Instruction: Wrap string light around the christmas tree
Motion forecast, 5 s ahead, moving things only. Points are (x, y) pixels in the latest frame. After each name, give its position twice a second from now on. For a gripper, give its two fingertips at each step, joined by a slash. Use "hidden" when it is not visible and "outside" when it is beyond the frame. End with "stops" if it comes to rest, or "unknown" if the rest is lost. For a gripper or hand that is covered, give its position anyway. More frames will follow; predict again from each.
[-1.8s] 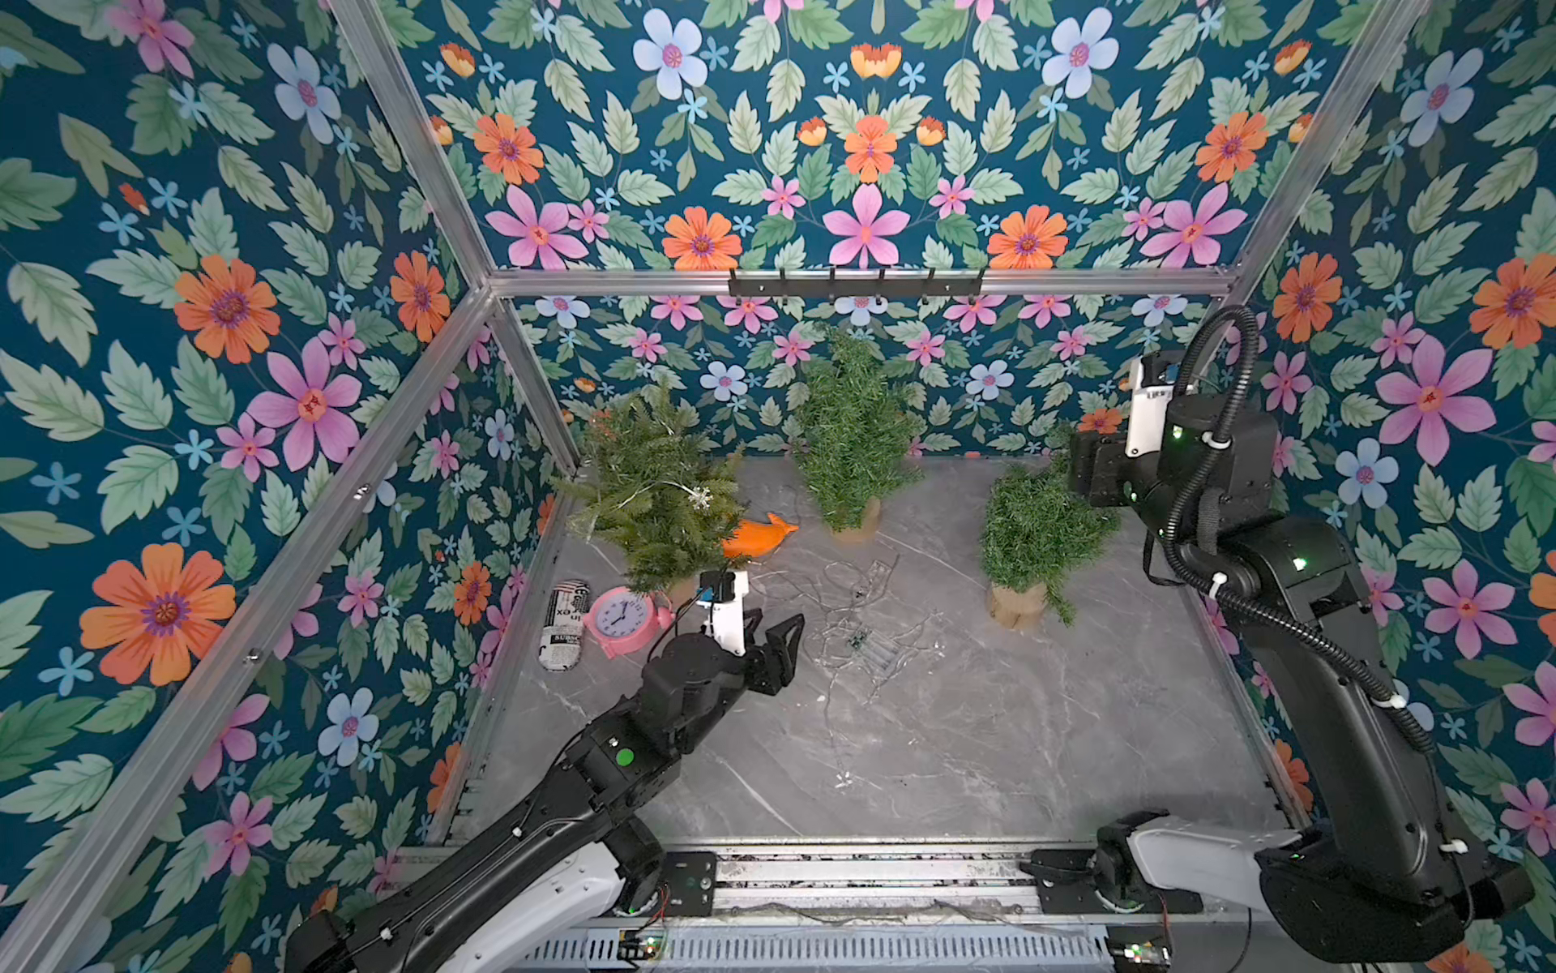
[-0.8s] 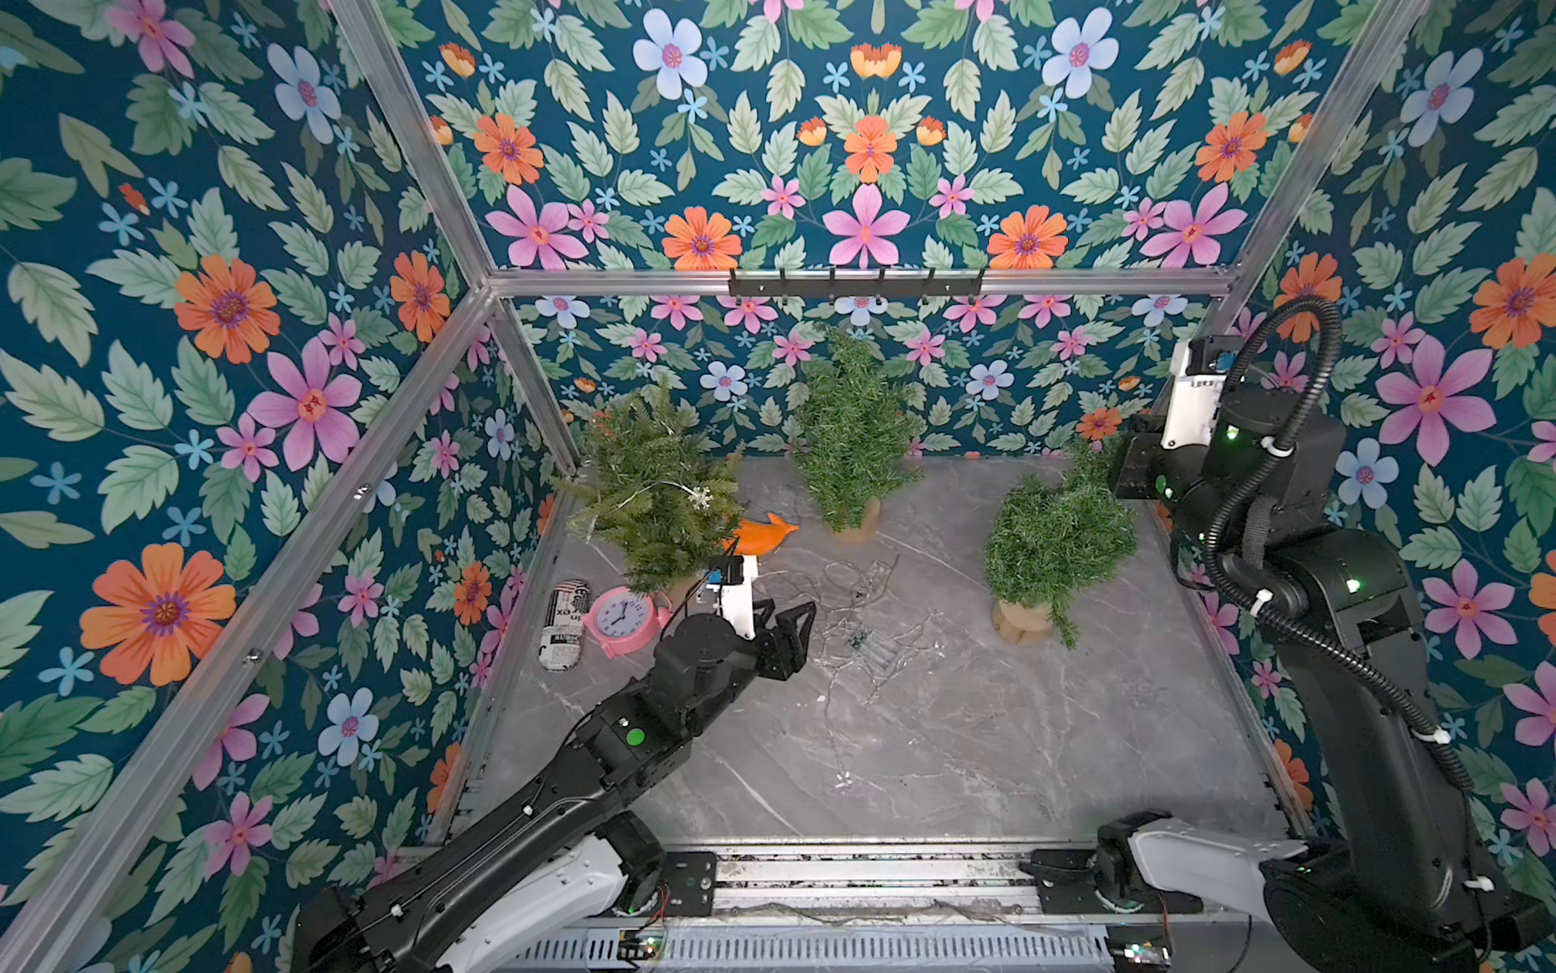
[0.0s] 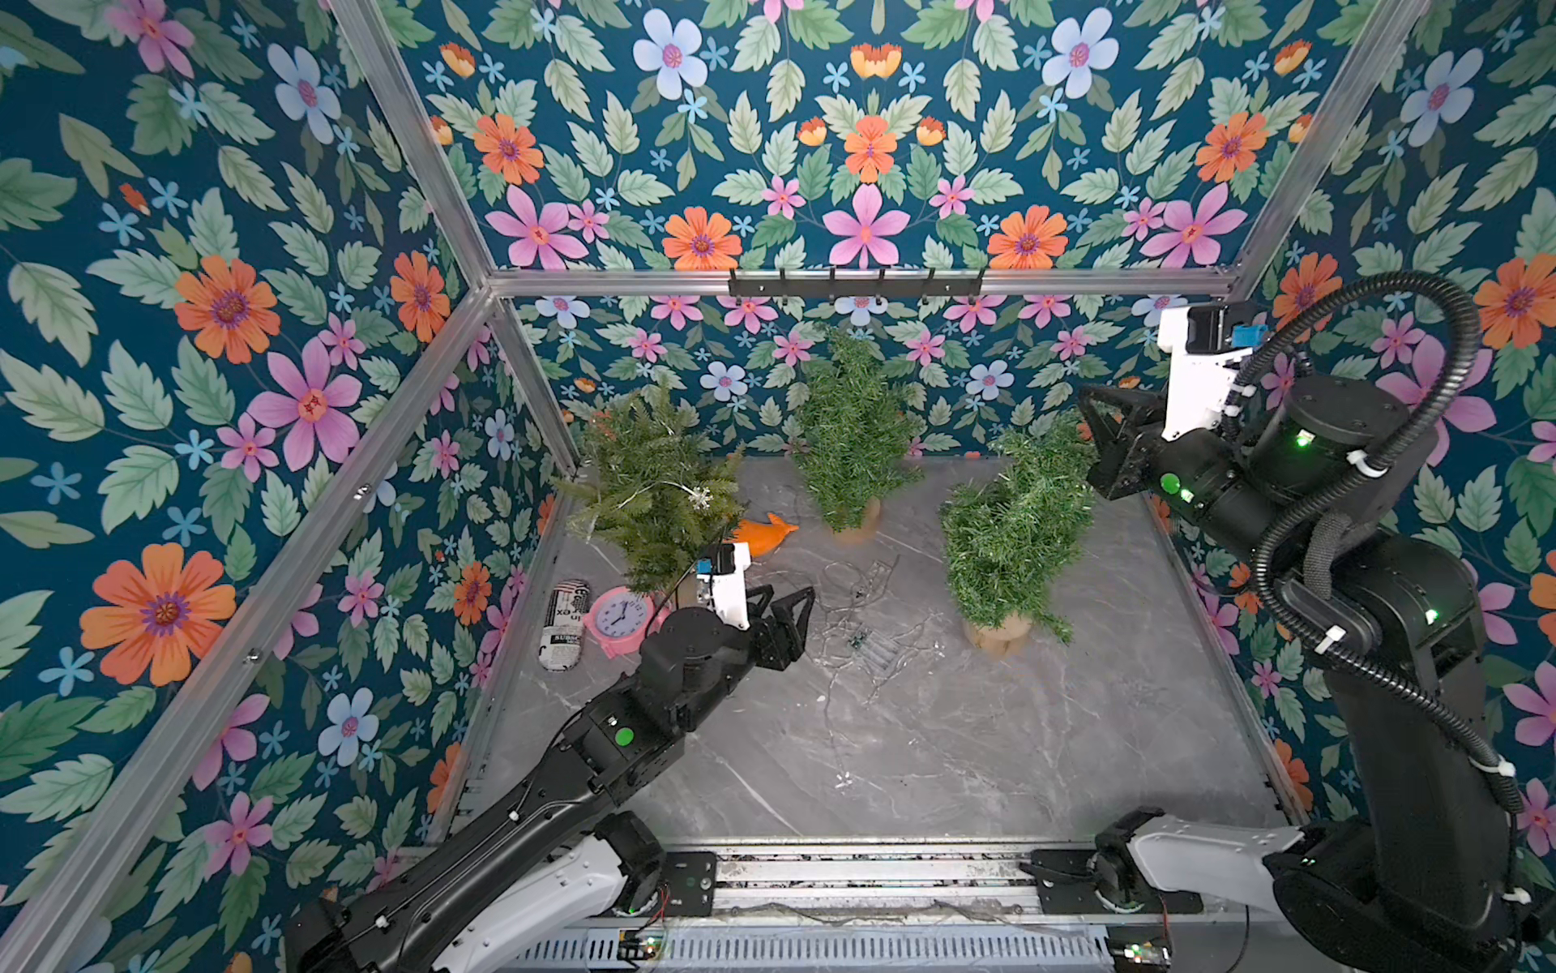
small green Christmas tree: (1014, 540) (926, 564) (851, 596) (794, 598) (768, 607) (755, 616) stops
robot's left gripper: (775, 589)/(813, 592) (736, 583)/(774, 583) (678, 593)/(716, 587) (659, 603)/(698, 594) (651, 614)/(688, 604) (645, 617)/(683, 606) (649, 617)/(687, 606) (654, 613)/(695, 602) (652, 622)/(692, 611) (663, 632)/(703, 621) (664, 635)/(704, 624)
robot's right gripper: (1084, 390)/(1084, 390) (987, 406)/(987, 406) (873, 441)/(873, 441) (797, 460)/(797, 460) (754, 477)/(755, 477) (747, 498)/(747, 498) (745, 513)/(780, 474) (894, 491)/(959, 440) (935, 585)/(988, 565) (888, 642)/(928, 618) (871, 657)/(903, 631)

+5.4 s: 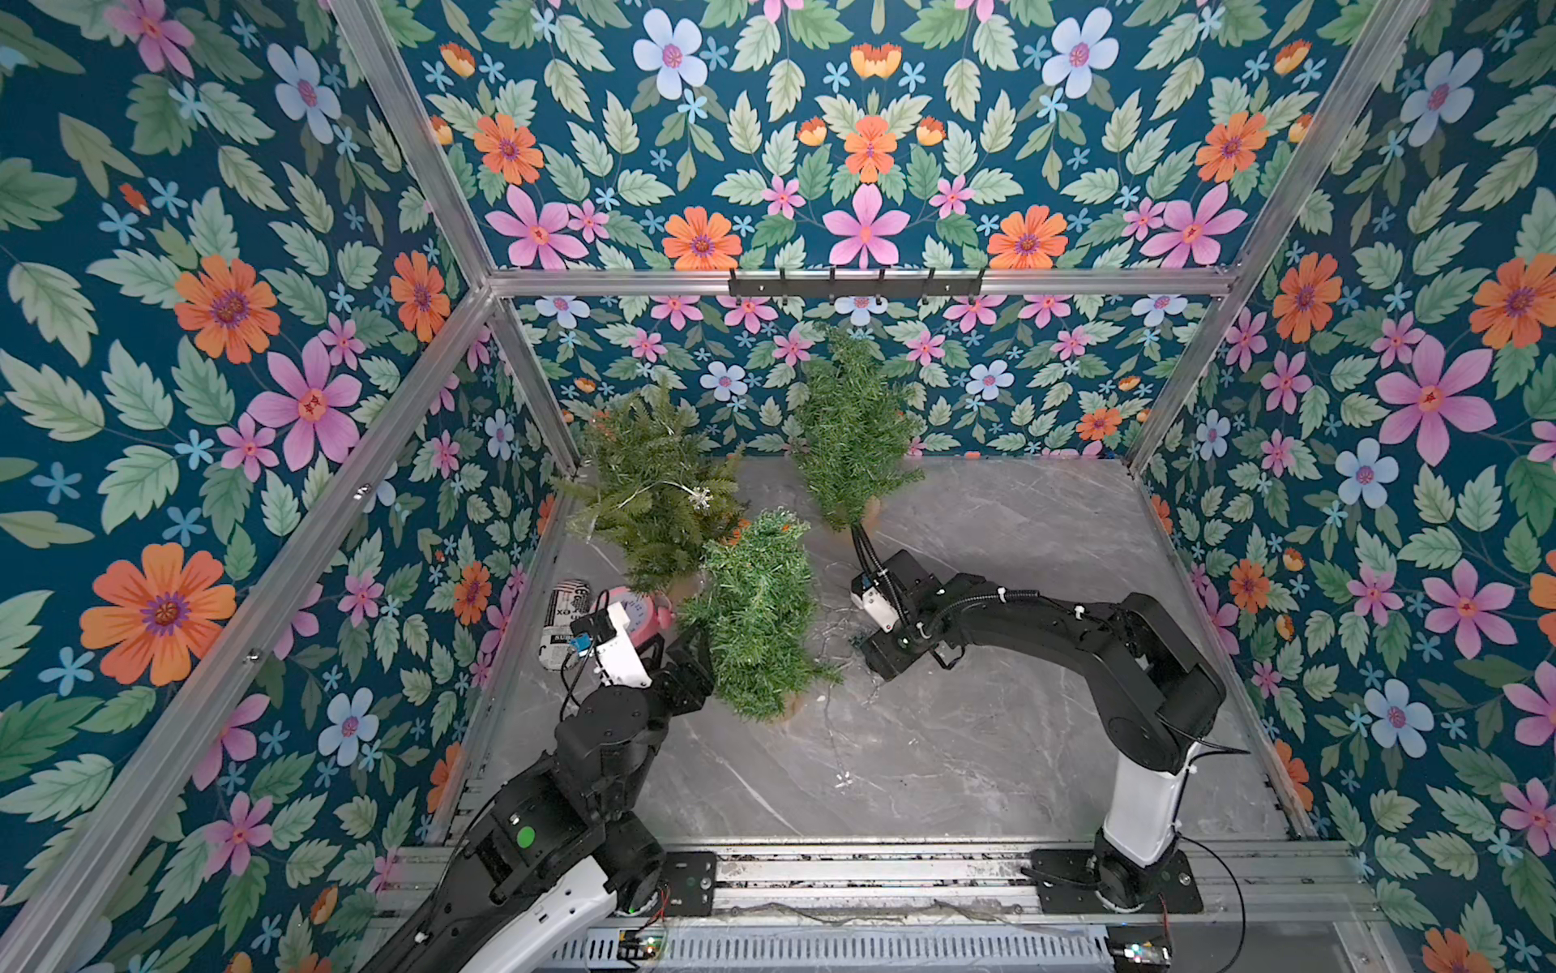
string light with clear battery box: (870, 645) (869, 643) (884, 612) (943, 550) (1024, 481) (1086, 440) (1143, 405) (1160, 415) (1157, 451) (1128, 473) (1075, 487)
robot's left gripper: (666, 636)/(705, 625) (666, 633)/(706, 621) (674, 579)/(715, 573) (691, 467)/(742, 473) (817, 398)/(864, 419) (945, 482)/(979, 512) (982, 530)/(1024, 570) (1009, 519)/(1050, 560) (987, 495)/(988, 495) (892, 383)/(893, 383) (872, 309)/(872, 309)
robot's right gripper: (871, 665)/(902, 639) (873, 661)/(897, 640) (893, 611)/(916, 592) (968, 532)/(1002, 512) (1031, 460)/(1069, 440) (1141, 379)/(1180, 364) (1180, 338)/(1210, 321) (1172, 345)/(1198, 326) (1196, 388)/(1221, 367) (1232, 500)/(1260, 481) (1119, 575)/(1152, 567)

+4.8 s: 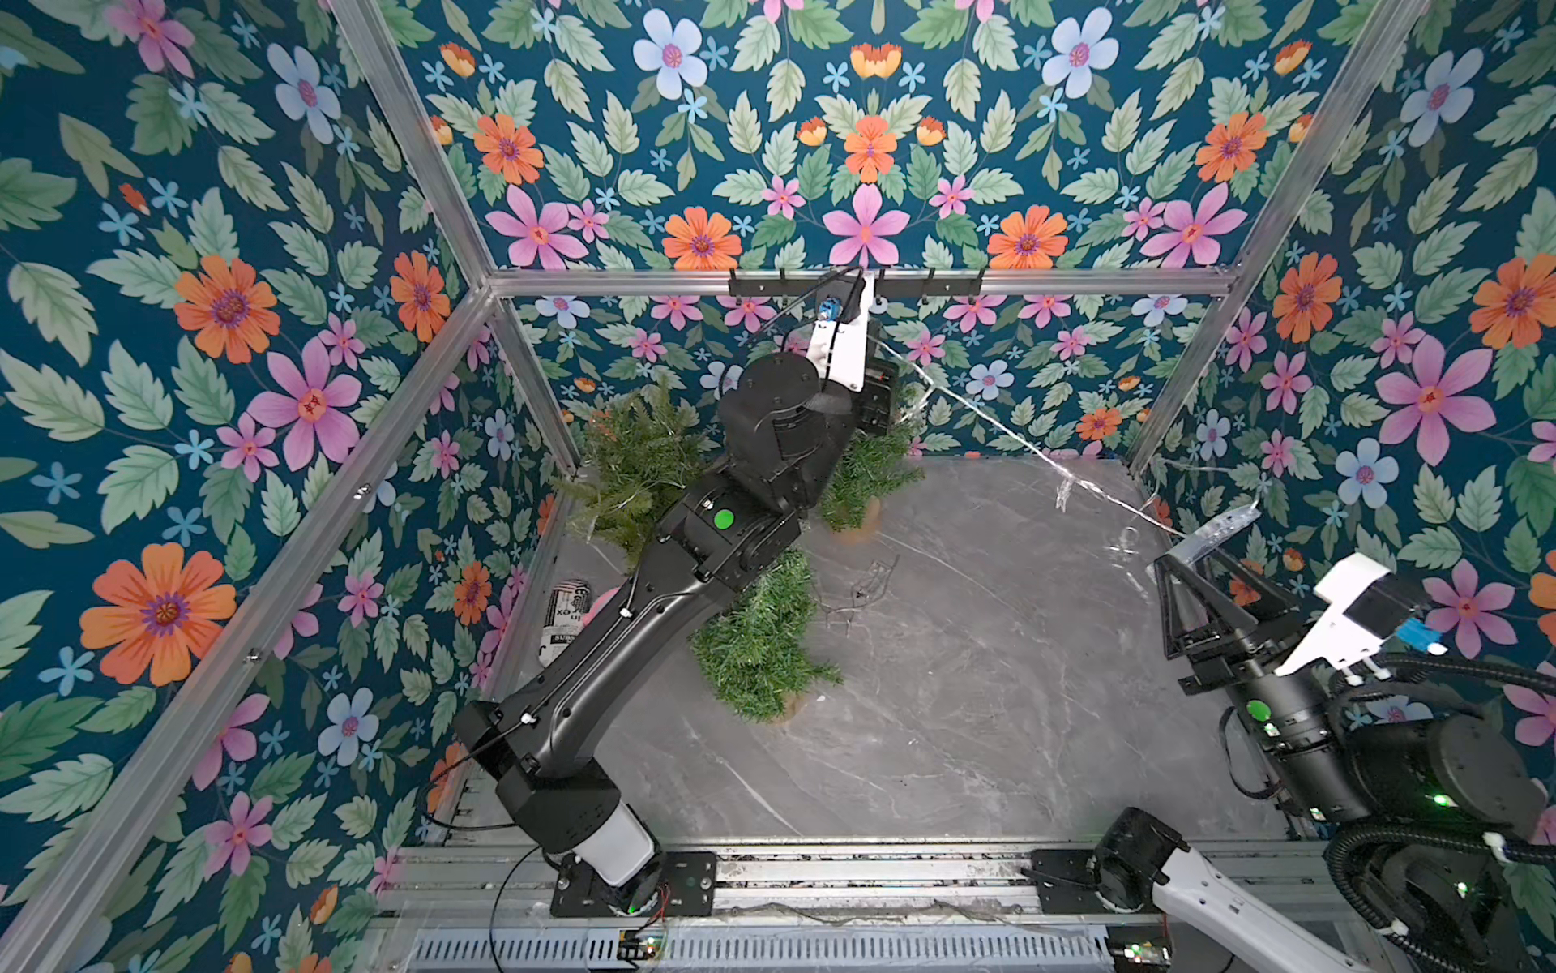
string light with clear battery box: (1075, 479) (1075, 499) (1126, 454) (1177, 409) (1234, 463) (1248, 498) (1181, 503) (1095, 500) (1040, 531) (1039, 558) (1054, 540)
robot's left gripper: (872, 325)/(872, 325) (905, 356)/(905, 356) (985, 483)/(985, 483) (895, 515)/(895, 515) (892, 540)/(892, 540) (953, 459)/(953, 459) (880, 360)/(880, 360) (744, 276)/(744, 276) (678, 337)/(678, 337) (666, 404)/(666, 404) (710, 413)/(710, 413)
robot's right gripper: (1157, 554)/(1188, 542) (1145, 552)/(1178, 554) (1145, 410)/(1186, 411) (1291, 293)/(1339, 295) (1506, 272)/outside (1526, 328)/outside (1352, 367)/(1412, 362) (1222, 380)/(1272, 371) (1182, 433)/(1228, 422) (1196, 451)/(1241, 441) (1222, 448)/(1269, 442)

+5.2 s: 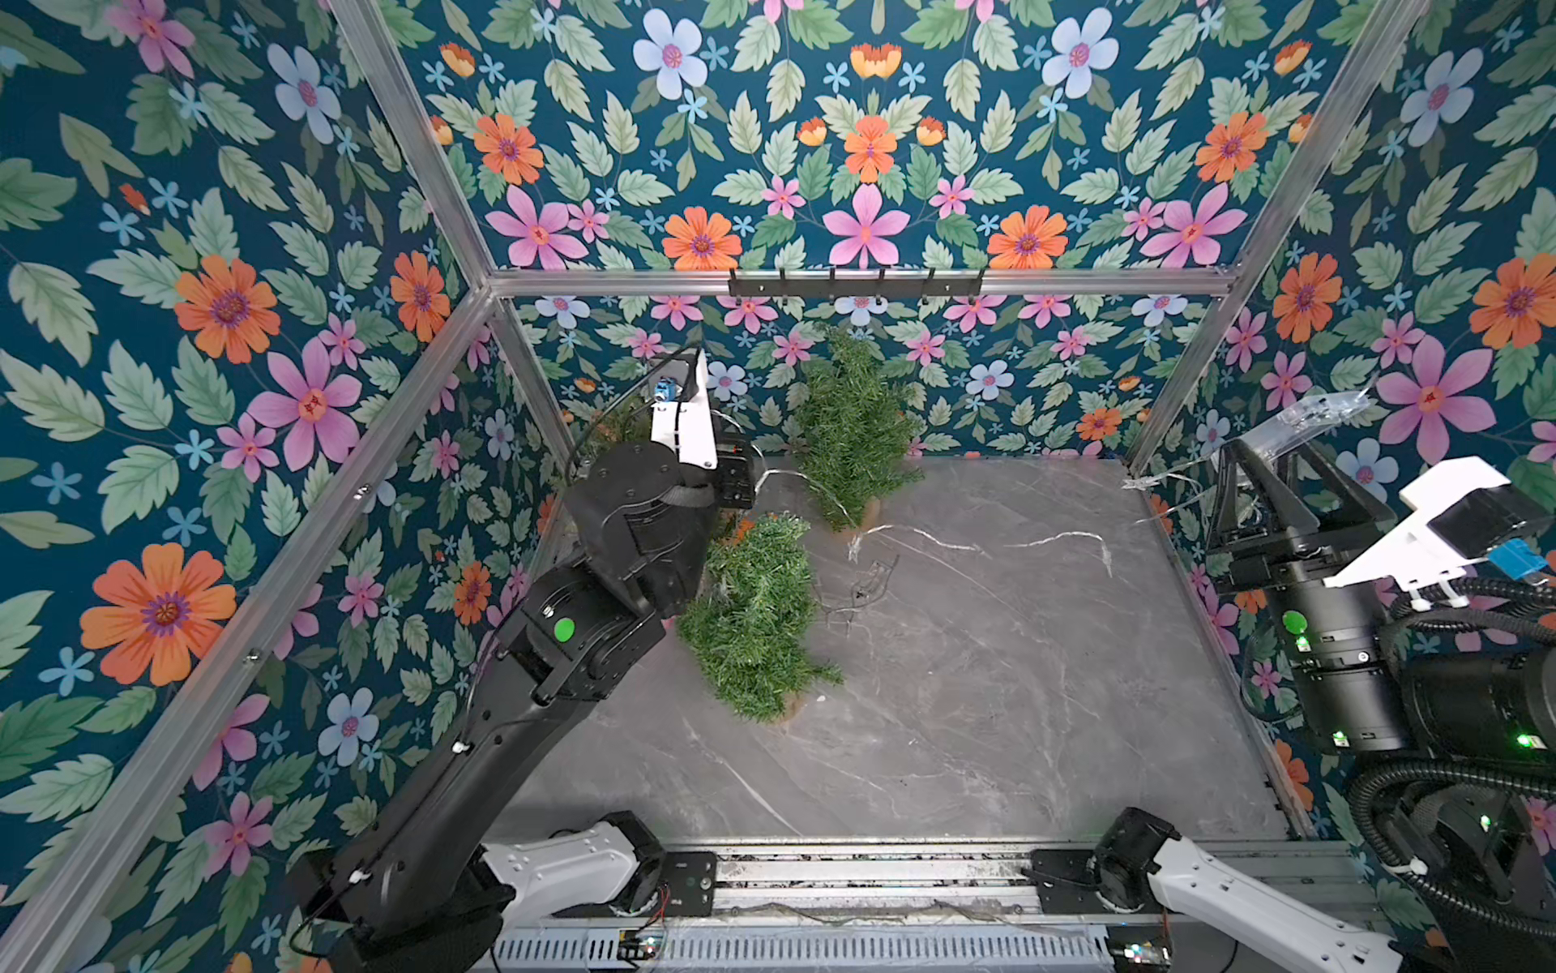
string light with clear battery box: (1060, 533) (1088, 567) (1075, 572) (1050, 598) (1021, 606) (994, 615) (979, 582) (892, 533) (711, 523) (668, 516) (715, 516)
robot's left gripper: (718, 405)/(718, 405) (739, 411)/(771, 415) (773, 442)/(790, 448) (755, 459)/(806, 487) (768, 465)/(787, 478) (753, 435)/(786, 451) (692, 463)/(727, 472) (730, 500)/(764, 519) (715, 514)/(750, 540) (666, 529)/(707, 549) (623, 482)/(655, 476)
robot's right gripper: (1223, 440)/(1271, 434) (1261, 450)/(1312, 446) (1221, 499)/(1269, 483) (1189, 513)/(1235, 496) (1163, 522)/(1207, 505) (1135, 537)/(1173, 512) (1038, 543)/(1049, 499) (951, 510)/(943, 437) (690, 468)/(698, 398) (593, 422)/(624, 371) (664, 339)/(703, 305)

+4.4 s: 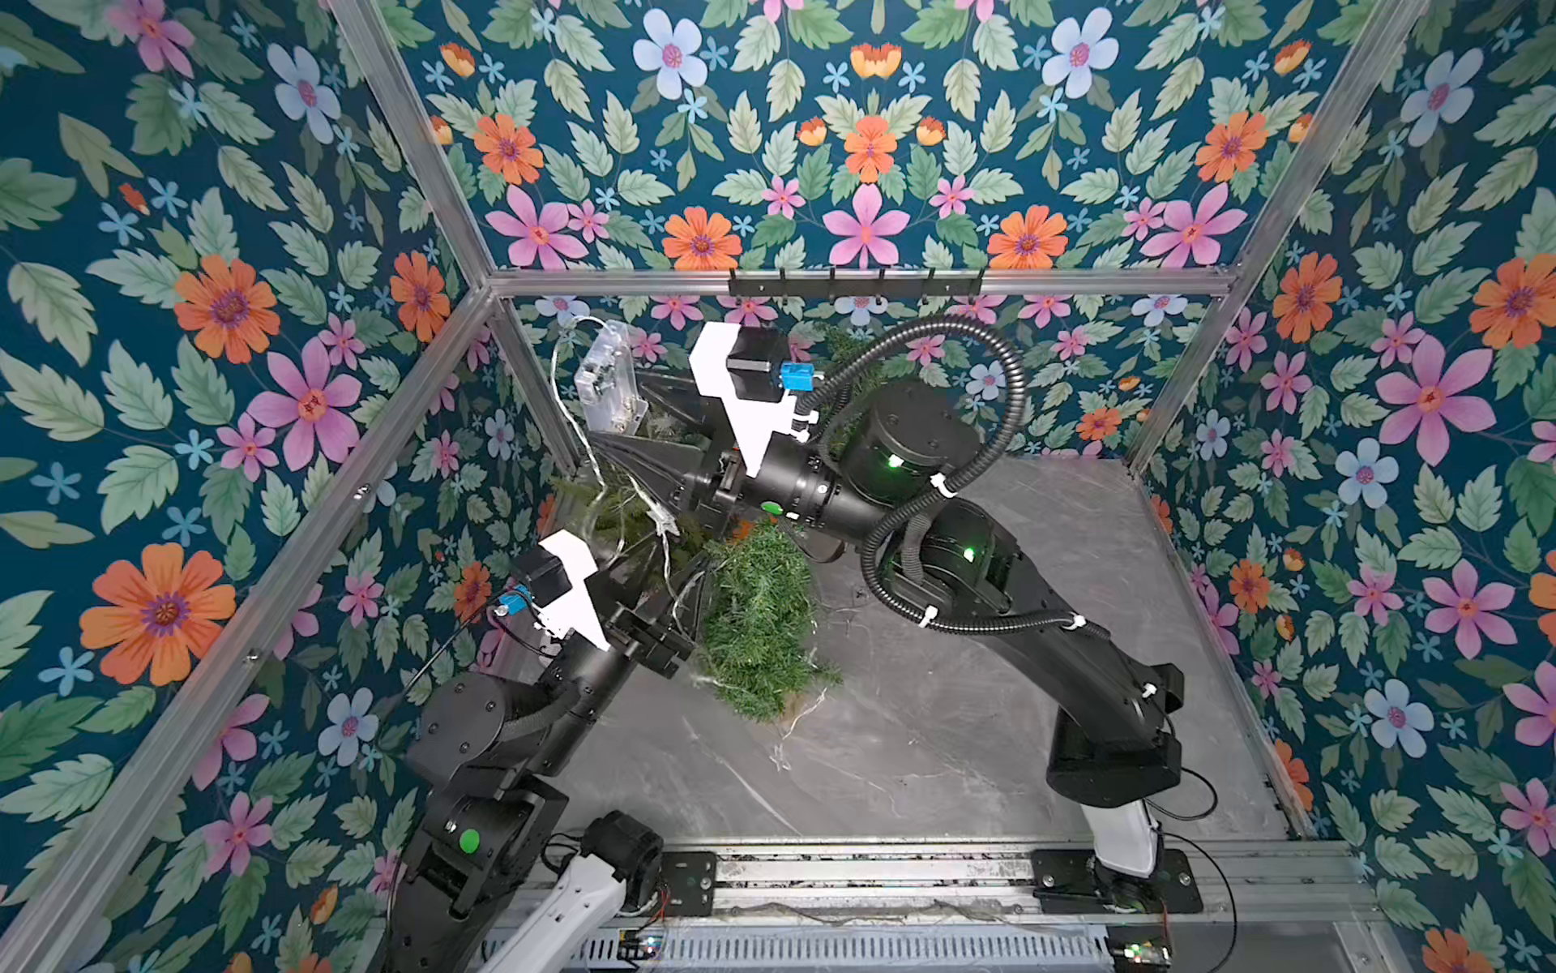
string light with clear battery box: (661, 516) (708, 516) (738, 520) (735, 523) (729, 515) (720, 511) (687, 511) (690, 511) (701, 511) (718, 508) (740, 507)
robot's left gripper: (672, 531)/(712, 553) (630, 488)/(662, 485) (613, 456)/(647, 445) (653, 467)/(708, 463) (691, 474)/(746, 477) (707, 471)/(716, 471) (645, 484)/(645, 484) (623, 458)/(623, 458) (608, 427)/(608, 427) (649, 413)/(649, 413) (693, 414)/(711, 413)
robot's right gripper: (595, 431)/(623, 379) (653, 346)/(692, 311) (714, 313)/(753, 286) (697, 351)/(728, 324) (702, 324)/(730, 296) (710, 320)/(738, 290) (714, 333)/(742, 303) (716, 340)/(747, 312) (727, 353)/(759, 327) (761, 359)/(795, 337) (829, 362)/(863, 347)

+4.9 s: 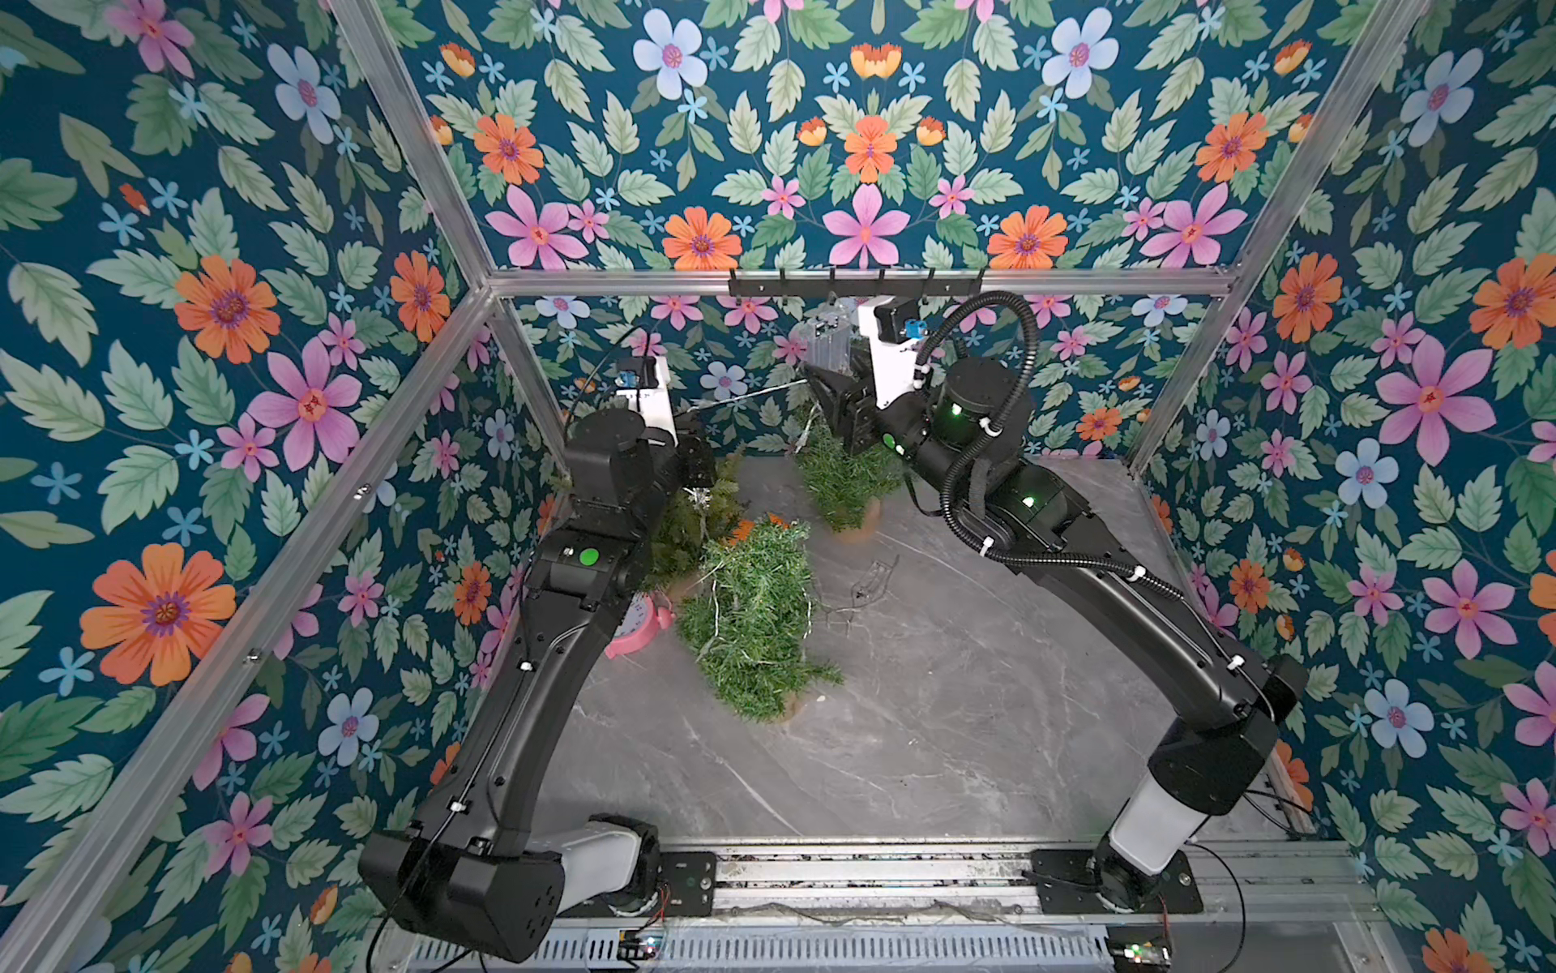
string light with clear battery box: (734, 506) (765, 512) (795, 518) (813, 535) (823, 562) (827, 581) (825, 607) (822, 615) (822, 611) stops
robot's left gripper: (690, 413)/(696, 413) (692, 421)/(743, 423) (723, 444)/(766, 449) (689, 450)/(737, 452) (640, 492)/(687, 487) (641, 543)/(682, 536) (640, 578)/(678, 571) (719, 614)/(735, 619) (747, 622)/(754, 626) (761, 616)/(767, 619) (874, 650)/(886, 663)
robot's right gripper: (811, 366)/(845, 349) (885, 384)/(919, 375) (898, 365)/(932, 359) (882, 365)/(915, 360) (905, 436)/(937, 429) (922, 511)/(950, 500) (911, 601)/(933, 579) (914, 620)/(935, 599) (903, 594)/(928, 578) (905, 578)/(928, 571) (910, 560)/(929, 562)

